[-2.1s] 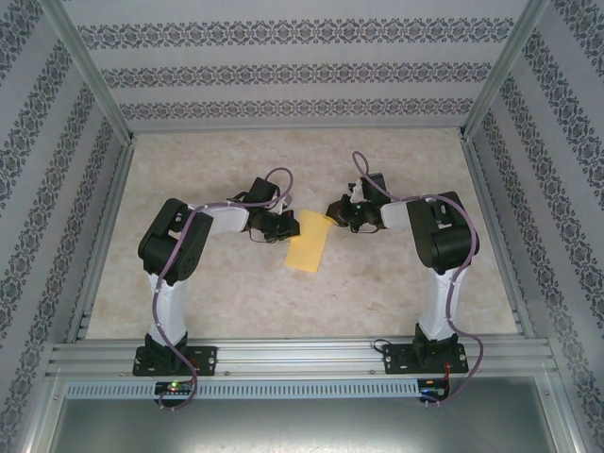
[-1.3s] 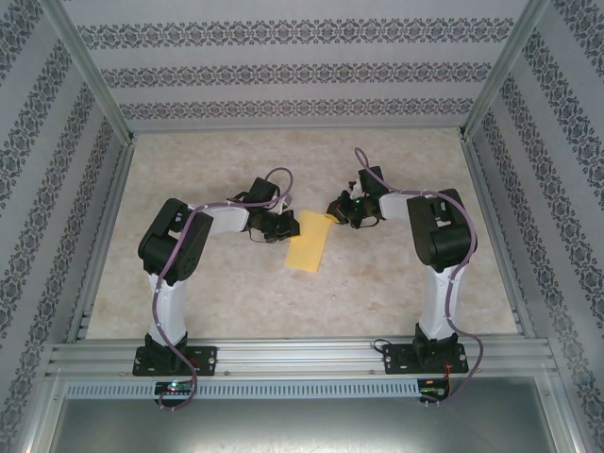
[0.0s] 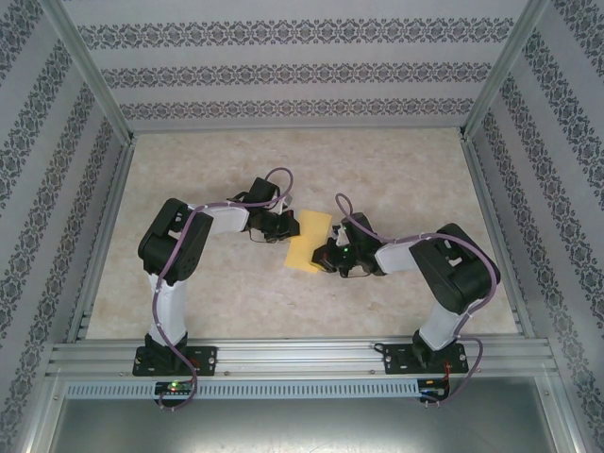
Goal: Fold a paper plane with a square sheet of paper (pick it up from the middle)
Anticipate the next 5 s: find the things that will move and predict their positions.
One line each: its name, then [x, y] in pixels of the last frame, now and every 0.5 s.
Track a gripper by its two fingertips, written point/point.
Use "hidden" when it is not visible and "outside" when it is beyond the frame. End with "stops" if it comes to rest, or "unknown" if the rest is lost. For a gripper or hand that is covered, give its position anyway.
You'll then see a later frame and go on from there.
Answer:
robot's left gripper: [299, 236]/[300, 235] [299, 236]/[300, 235] [299, 236]/[300, 235] [295, 227]/[303, 225] [278, 220]/[287, 217] [278, 220]/[287, 218] [277, 227]/[287, 223] [278, 234]/[288, 229] stops
robot's right gripper: [311, 262]/[311, 262] [310, 261]/[310, 261] [311, 268]/[311, 268] [326, 220]/[334, 227] [323, 219]/[332, 225] [307, 213]/[316, 218] [317, 213]/[325, 218] [309, 231]/[316, 236] [314, 236]/[321, 241] stops

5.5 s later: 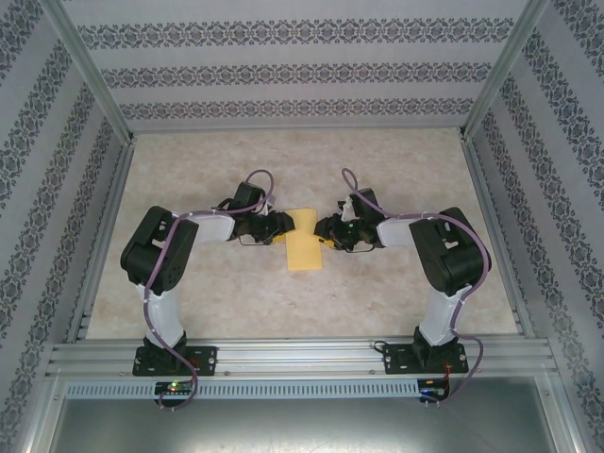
robot's left gripper: [285, 236]/[295, 230] [291, 234]/[295, 231] [301, 219]/[301, 219] [295, 230]/[296, 230] [296, 232]/[296, 232] [296, 232]/[296, 232] [296, 232]/[296, 232] [296, 232]/[296, 232] [296, 232]/[296, 232] [296, 232]/[296, 232] [282, 226]/[296, 222]
robot's right gripper: [313, 235]/[320, 240] [313, 235]/[320, 240] [315, 233]/[323, 239] [303, 242]/[313, 243] [278, 274]/[292, 263] [278, 272]/[292, 260] [286, 264]/[286, 264] [285, 263]/[298, 255] [273, 270]/[292, 256] [287, 261]/[287, 261] [290, 258]/[290, 258]

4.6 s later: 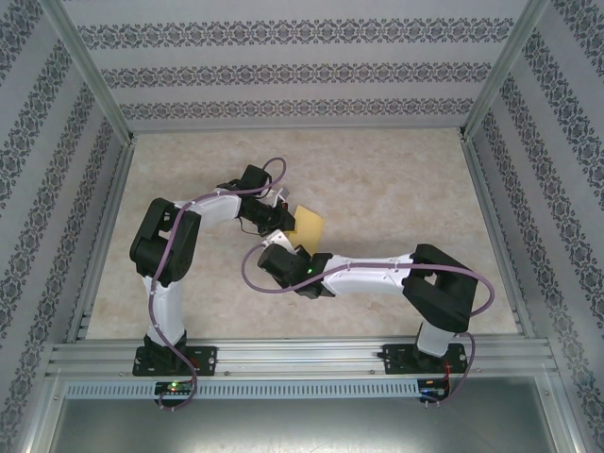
robot's left gripper: [296, 232]/[296, 232] [276, 222]/[291, 217] [278, 241]/[279, 240] [290, 262]/[291, 262] stops
robot's right gripper: [287, 261]/[287, 261] [291, 257]/[291, 257] [300, 255]/[300, 255] [297, 256]/[297, 256] [306, 252]/[306, 252] [315, 248]/[315, 248] stops

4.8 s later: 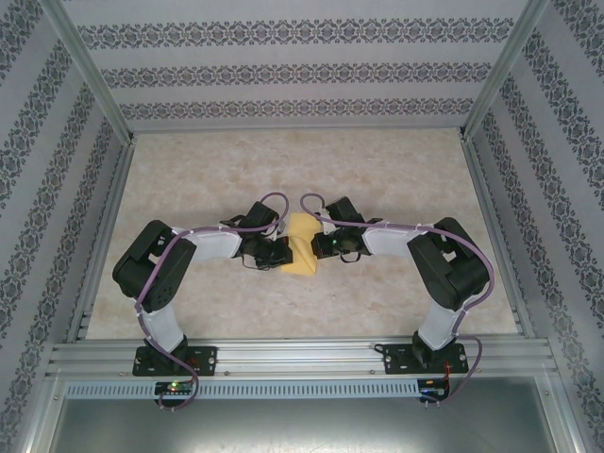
robot's left gripper: [291, 263]/[292, 263] [291, 263]/[292, 263] [291, 263]/[292, 263] [291, 263]/[292, 263] [288, 263]/[292, 262] [303, 232]/[304, 232] [304, 240]/[304, 240] [302, 245]/[302, 244] [301, 243]/[302, 243] [300, 251]/[301, 251] [300, 251]/[301, 251]
robot's right gripper: [315, 249]/[315, 249] [315, 249]/[315, 249] [315, 249]/[315, 249] [315, 249]/[315, 249] [315, 249]/[315, 249] [315, 249]/[315, 249] [314, 249]/[314, 249] [314, 249]/[314, 249] [314, 249]/[314, 249] [314, 248]/[314, 248] [314, 239]/[322, 238]

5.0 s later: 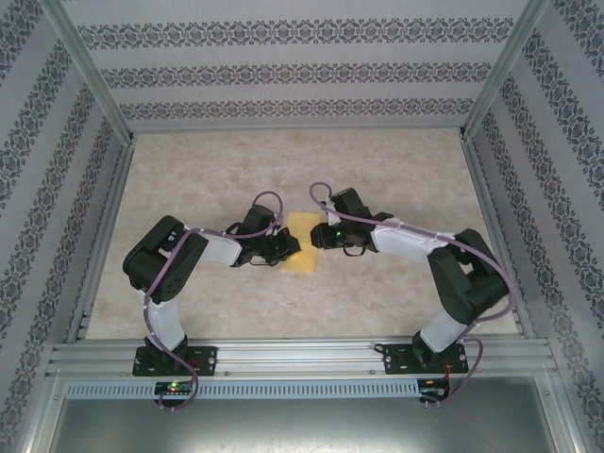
robot's right gripper: [314, 239]/[322, 239] [303, 255]/[303, 255] [299, 262]/[299, 262] [303, 261]/[303, 261] [307, 263]/[307, 263] [305, 260]/[305, 260] [310, 270]/[310, 270] [306, 265]/[306, 265] [308, 272]/[308, 272] [313, 278]/[313, 278] [305, 260]/[305, 260]

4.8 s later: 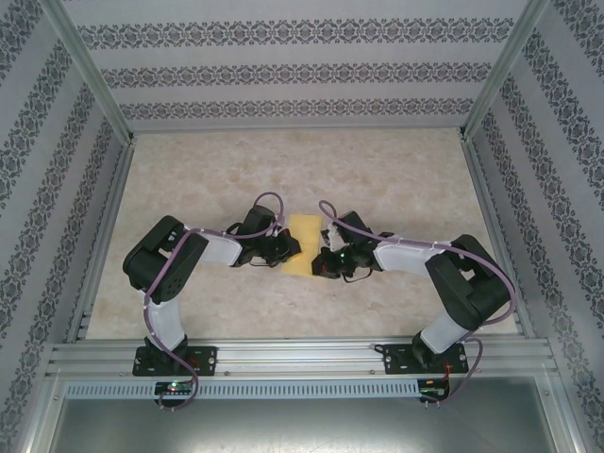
robot's left gripper: [301, 253]/[301, 252] [301, 252]/[301, 252] [302, 251]/[303, 250] [306, 256]/[307, 256] [303, 255]/[304, 255] [296, 247]/[296, 247] [286, 239]/[286, 239] [290, 234]/[290, 234] [296, 247]/[297, 246] stops
robot's right gripper: [312, 274]/[312, 274] [308, 269]/[308, 269] [308, 269]/[308, 269] [308, 269]/[308, 269] [308, 269]/[308, 269] [308, 269]/[308, 269] [308, 269]/[308, 269] [308, 269]/[308, 269] [308, 269]/[308, 269] [295, 256]/[295, 256] [299, 265]/[299, 265]

